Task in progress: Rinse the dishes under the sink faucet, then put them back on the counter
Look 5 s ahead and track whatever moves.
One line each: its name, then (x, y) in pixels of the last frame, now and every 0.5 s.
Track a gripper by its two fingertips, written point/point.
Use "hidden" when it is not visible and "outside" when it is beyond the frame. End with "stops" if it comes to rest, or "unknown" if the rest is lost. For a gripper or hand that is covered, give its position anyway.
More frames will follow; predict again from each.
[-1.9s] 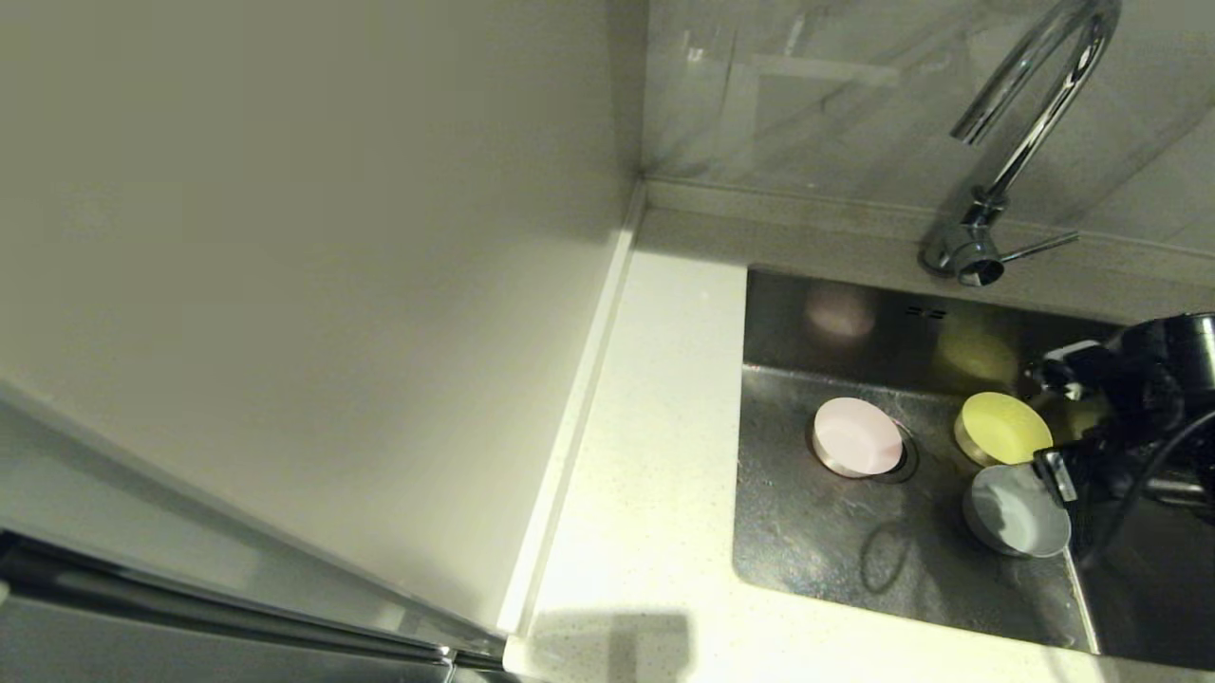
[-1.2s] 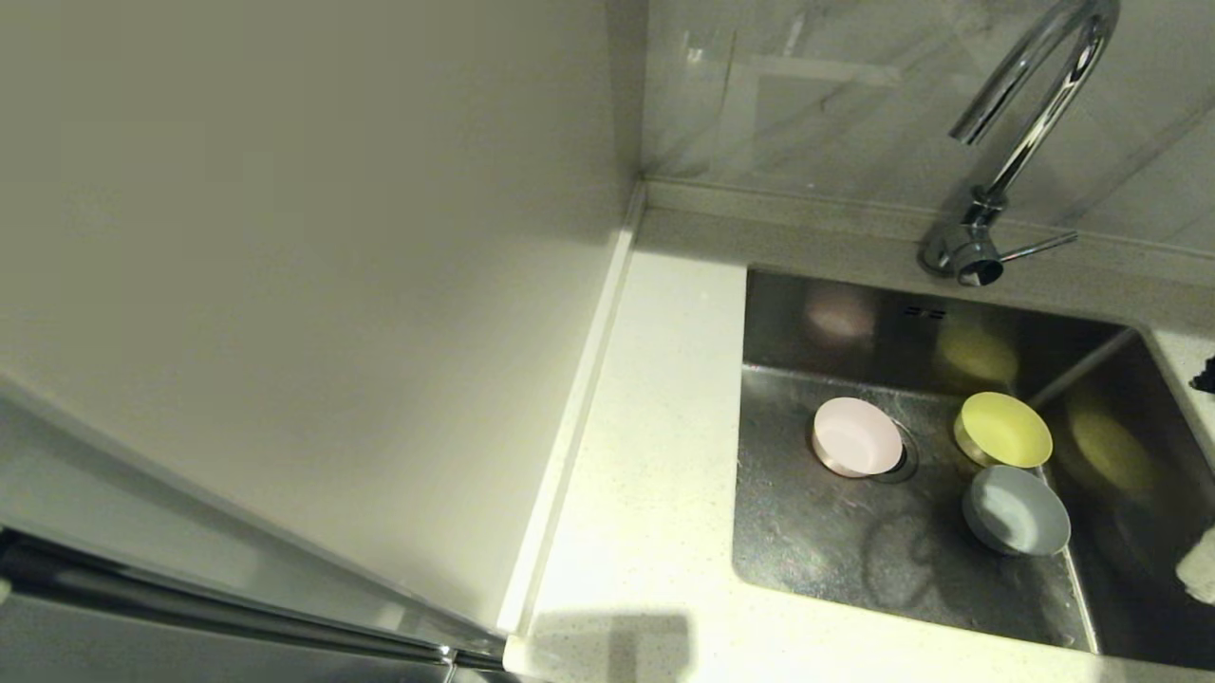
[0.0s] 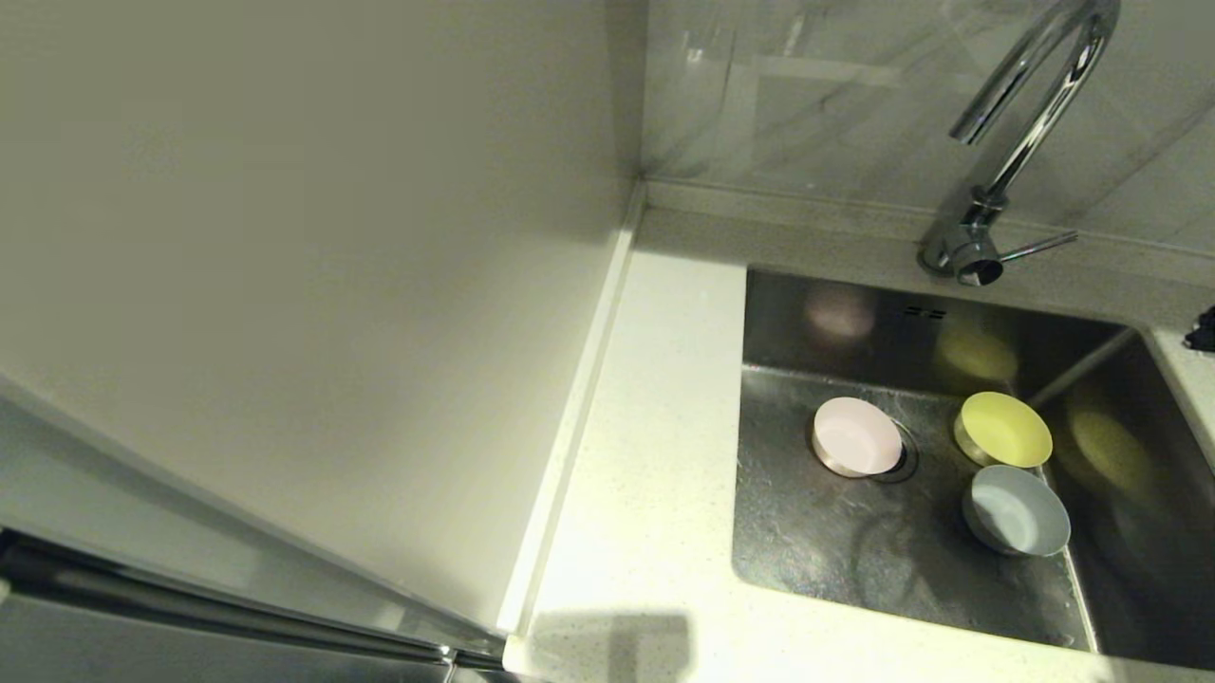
robot's right gripper: outside (1042, 345)/(1045, 345) (1055, 228)/(1057, 228) (1062, 221)/(1065, 221) (1037, 190)/(1040, 190) (1017, 199)/(1019, 199) (1016, 217)/(1019, 217) (1040, 245)/(1043, 244) (1074, 253)/(1077, 252) (1105, 293)/(1108, 293) (1132, 282)/(1135, 282)

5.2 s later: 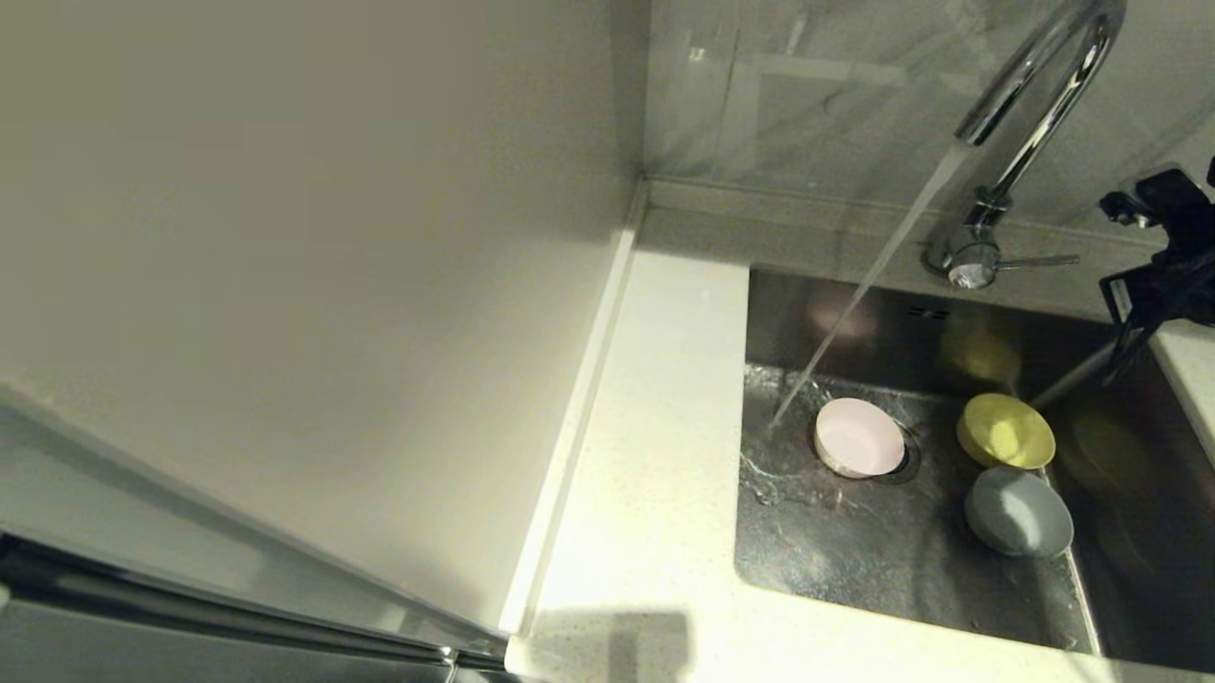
robot's right gripper: (1149, 288)/(1152, 288) (1207, 328)/(1211, 328) outside outside outside outside stops

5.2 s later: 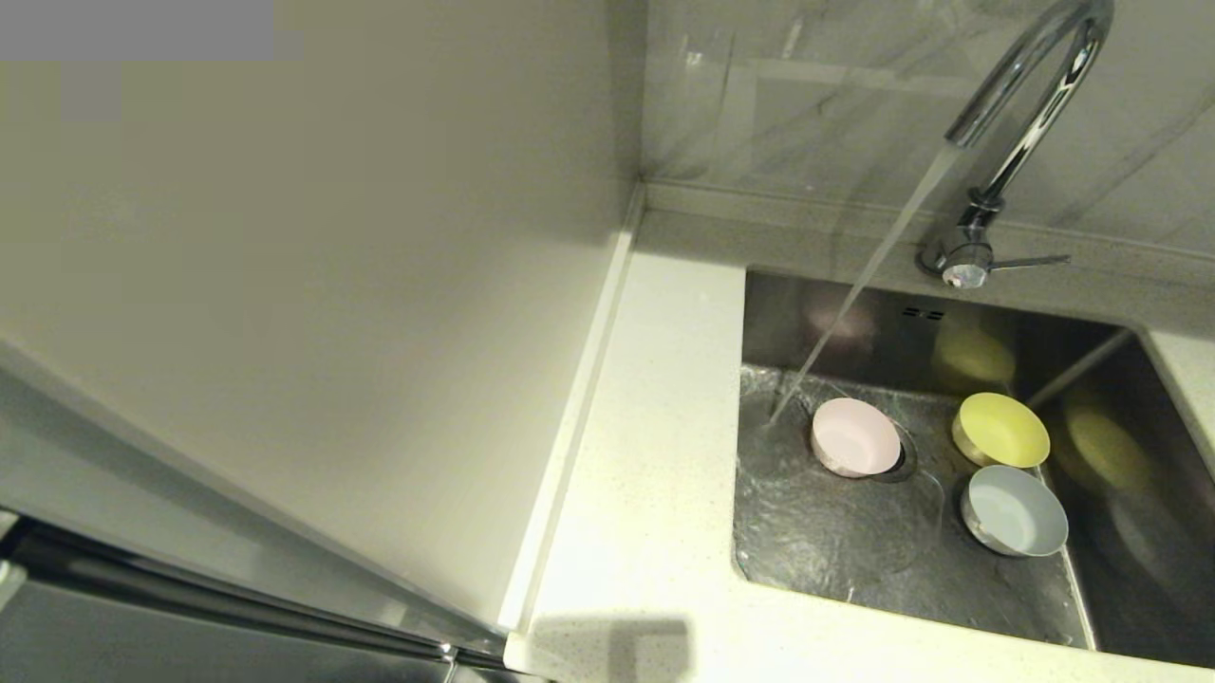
robot's right gripper: outside outside outside outside outside outside outside outside outside (1188, 281)/(1190, 282) (1154, 302)/(1157, 302)

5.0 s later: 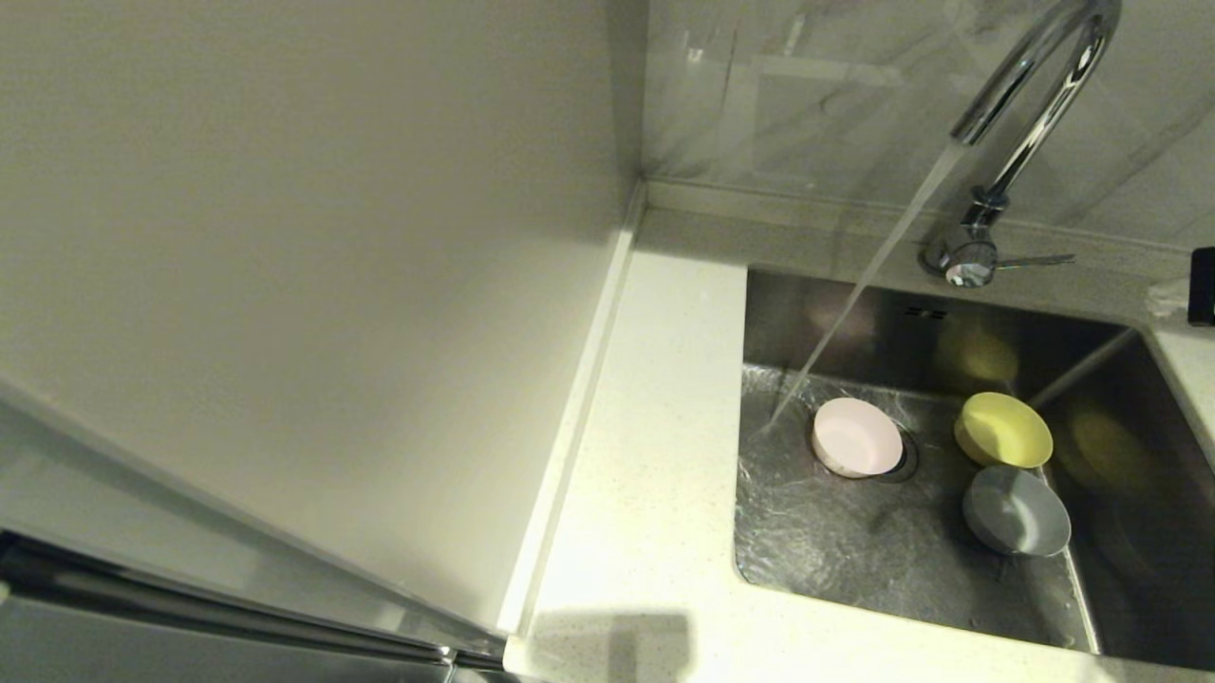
robot's right gripper: (1154, 302)/(1157, 302) (1084, 279)/(1086, 279) (1067, 308)/(1069, 307) (1034, 274)/(1037, 274) (1035, 272)/(1038, 272) (1039, 267)/(1041, 266) (1031, 245)/(1033, 244) (1049, 250)/(1052, 250) (1167, 376)/(1170, 376) (1168, 530)/(1170, 530) (1110, 540)/(1112, 539)

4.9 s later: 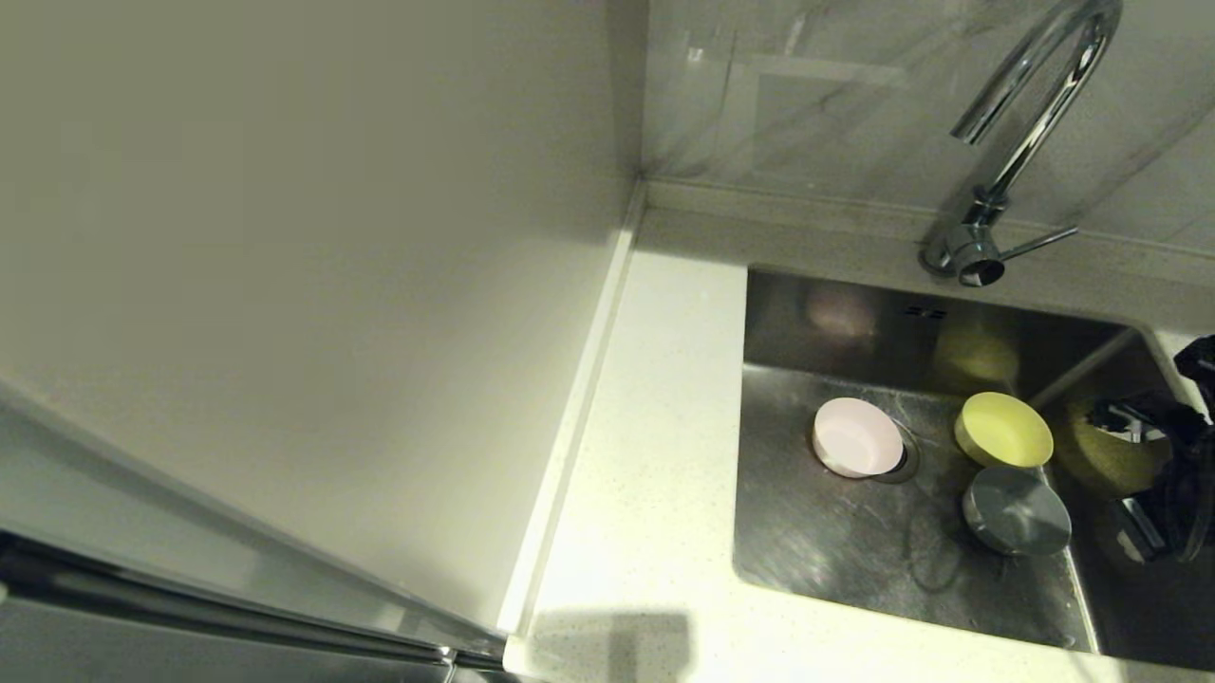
pink bowl: (856, 438) (856, 438) (856, 438) (856, 438) (856, 438) (856, 438) (856, 438) (856, 438) (855, 436) (865, 436) (920, 432)
robot's right gripper: (1131, 547)/(1133, 547) (1023, 525)/(1025, 525) (972, 518)/(1002, 514) (916, 486)/(972, 490) (853, 440)/(915, 456) (871, 413)/(936, 428) (870, 441)/(936, 456) (863, 454)/(928, 469) (876, 456)/(904, 462) (894, 445)/(896, 445) (960, 452)/(962, 453)

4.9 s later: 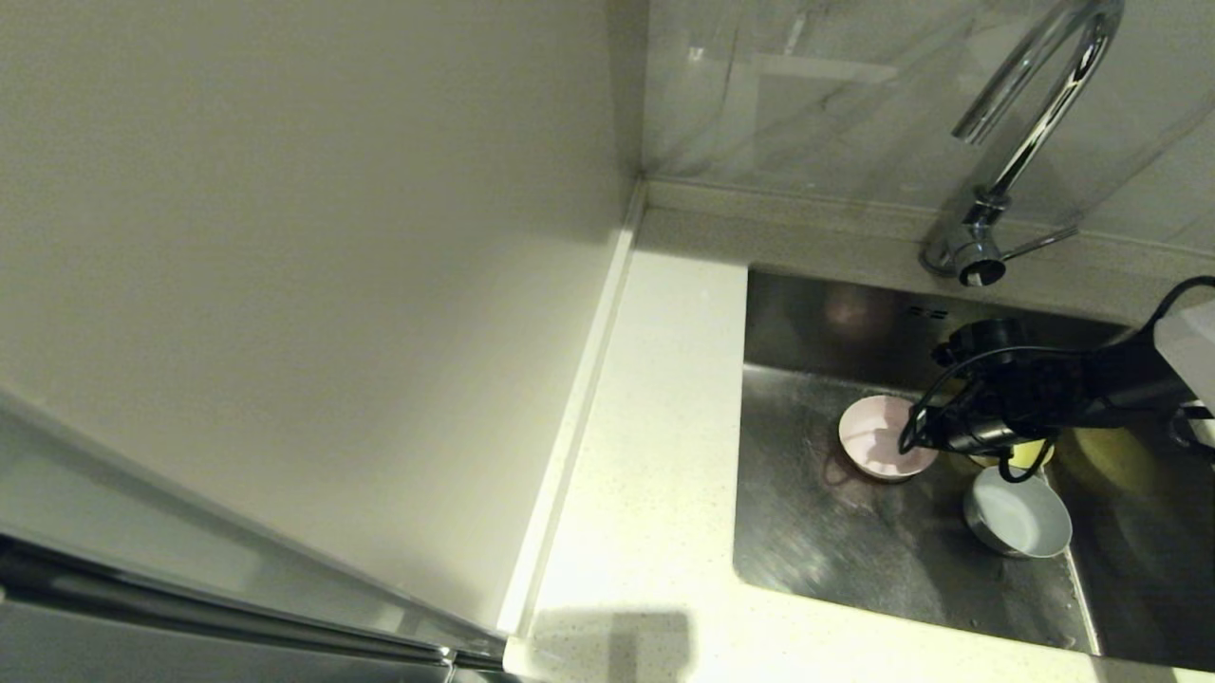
pink bowl: (888, 438) (1007, 415) (1093, 398) hidden hidden hidden hidden hidden (1213, 370) (1213, 334) (1213, 332)
robot's right gripper: (929, 445)/(932, 446) (1039, 460)/(1042, 461) (1166, 359)/(1169, 359) outside outside outside outside outside outside outside outside

